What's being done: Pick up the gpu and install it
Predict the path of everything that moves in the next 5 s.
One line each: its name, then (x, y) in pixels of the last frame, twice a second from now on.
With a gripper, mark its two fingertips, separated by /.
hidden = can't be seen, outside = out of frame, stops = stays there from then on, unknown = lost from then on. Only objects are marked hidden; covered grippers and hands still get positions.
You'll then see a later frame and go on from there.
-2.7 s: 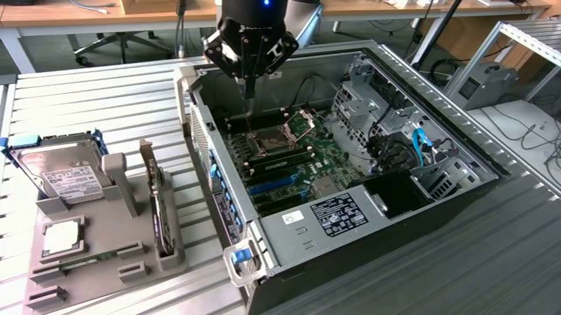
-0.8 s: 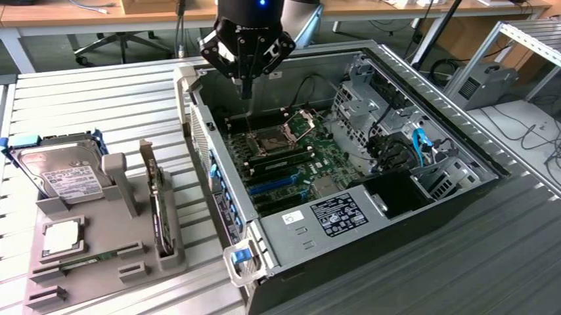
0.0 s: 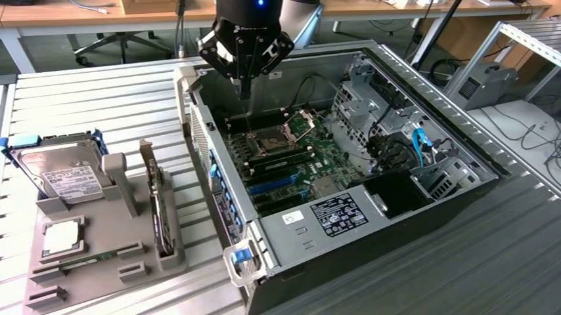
gripper: (244, 95)/(244, 95) (243, 95)/(243, 95) (243, 95)/(242, 95) (242, 95)/(241, 95) (240, 95)/(239, 95) (239, 96)/(238, 96) (237, 96)/(237, 96) (236, 96)/(236, 96) stops

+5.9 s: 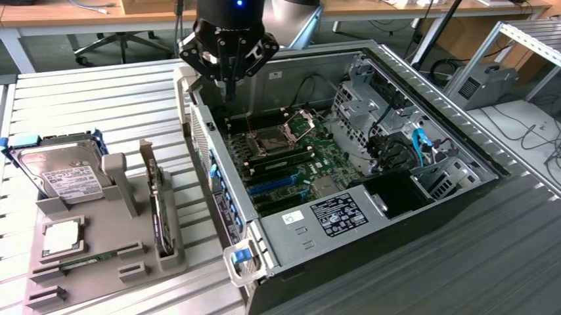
gripper: (230, 97)/(229, 97) (229, 97)/(228, 97) (227, 97)/(227, 97) (226, 98)/(226, 98) (225, 98)/(225, 98) (224, 98)/(224, 98) (223, 98)/(222, 98) stops

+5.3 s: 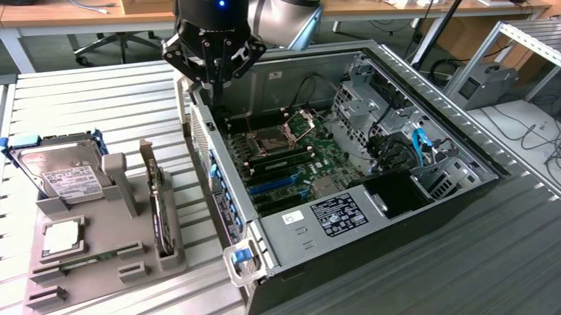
gripper: (218, 99)/(217, 99) (217, 99)/(216, 99) (216, 99)/(215, 99) (214, 100)/(214, 100) (213, 100)/(213, 100) (212, 100)/(212, 100) (212, 100)/(211, 100) (211, 100)/(210, 100) (209, 100)/(209, 101) stops

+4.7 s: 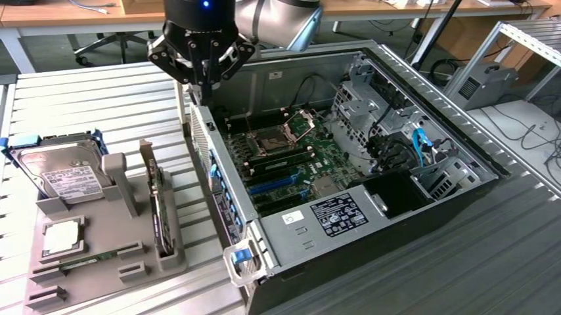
gripper: (207, 101)/(207, 101) (206, 101)/(205, 101) (204, 101)/(204, 101) (203, 101)/(203, 102) (202, 102)/(201, 102) (200, 102)/(200, 102) (199, 102)/(198, 102) (197, 102)/(197, 103) (196, 103)/(195, 103) stops

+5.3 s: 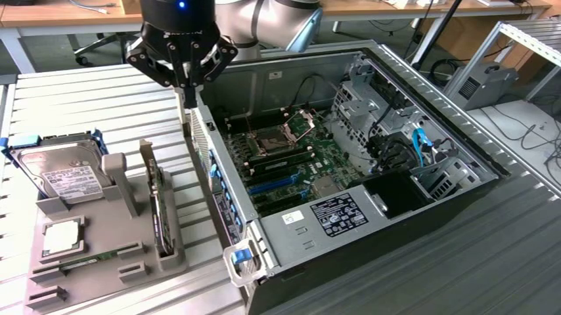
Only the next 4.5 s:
gripper: (191, 103)/(191, 104) (190, 104)/(189, 104) (189, 104)/(188, 104) (187, 104)/(187, 104) (186, 104)/(185, 104) (184, 105)/(184, 105) (183, 105)/(182, 105) (181, 105)/(180, 105) stops

